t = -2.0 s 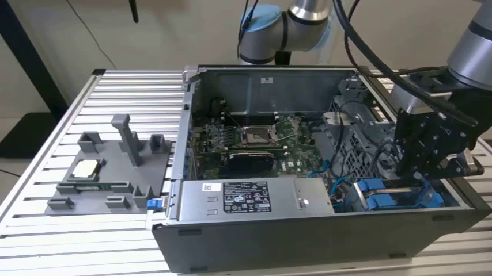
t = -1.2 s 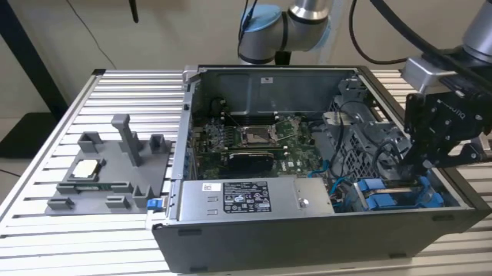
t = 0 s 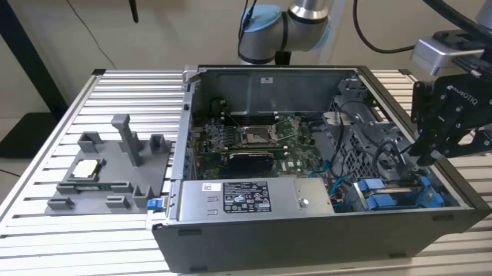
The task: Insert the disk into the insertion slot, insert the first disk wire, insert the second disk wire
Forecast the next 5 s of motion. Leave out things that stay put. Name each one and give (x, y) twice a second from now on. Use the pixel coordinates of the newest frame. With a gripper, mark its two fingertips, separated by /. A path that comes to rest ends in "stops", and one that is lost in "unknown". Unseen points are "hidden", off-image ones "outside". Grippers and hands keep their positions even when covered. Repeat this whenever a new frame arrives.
gripper: (416, 154)/(424, 163) (419, 154)/(427, 163) (422, 154)/(430, 163) (425, 154)/(433, 162) (428, 154)/(436, 162) (429, 154)/(437, 162) (429, 153)/(437, 162) (427, 151)/(435, 159) (424, 147)/(432, 156) (426, 146)/(434, 154) (433, 145)/(441, 154)

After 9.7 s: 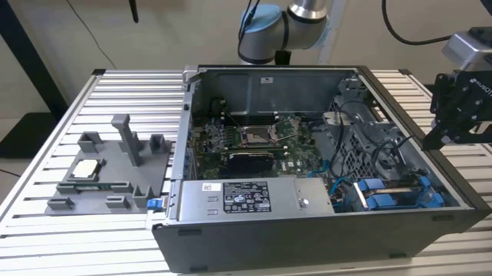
black disk cable: (401, 144) (399, 144) (398, 143) (397, 143) (396, 143) (394, 142) (392, 142) (390, 142) (388, 142) (384, 142) (380, 141)
gripper: (430, 143)/(432, 147) (429, 142)/(431, 145) (425, 142)/(428, 145) (425, 142)/(427, 145) (425, 142)/(427, 145) (423, 141)/(425, 144) (421, 141)/(423, 144) (420, 141)/(422, 144) (416, 142)/(419, 145) (411, 142)/(413, 145) (404, 143)/(406, 146)

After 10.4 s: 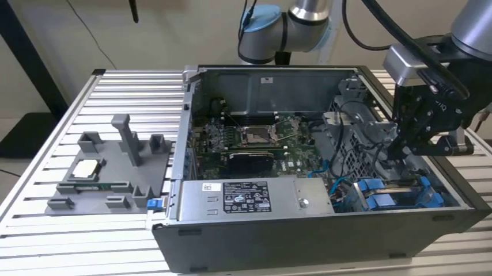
black disk cable: (374, 146) (376, 147) (377, 150) (378, 151) (379, 153) (379, 154) (380, 156) stops
gripper: (395, 153)/(397, 156) (396, 155)/(398, 158) (398, 161)/(400, 164) (400, 165)/(401, 168) (399, 166)/(401, 170) (398, 167)/(400, 171) (397, 169)/(400, 173) (399, 172)/(401, 176) stops

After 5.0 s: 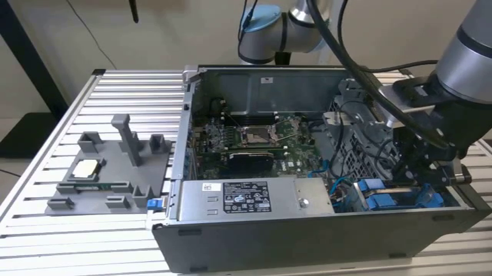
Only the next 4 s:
gripper: (400, 174)/(402, 178) (400, 174)/(402, 178) (399, 175)/(401, 178) (399, 176)/(401, 179) (399, 171)/(404, 179) (404, 164)/(409, 172) (406, 162)/(411, 170) (409, 162)/(414, 170) (412, 159)/(418, 167)

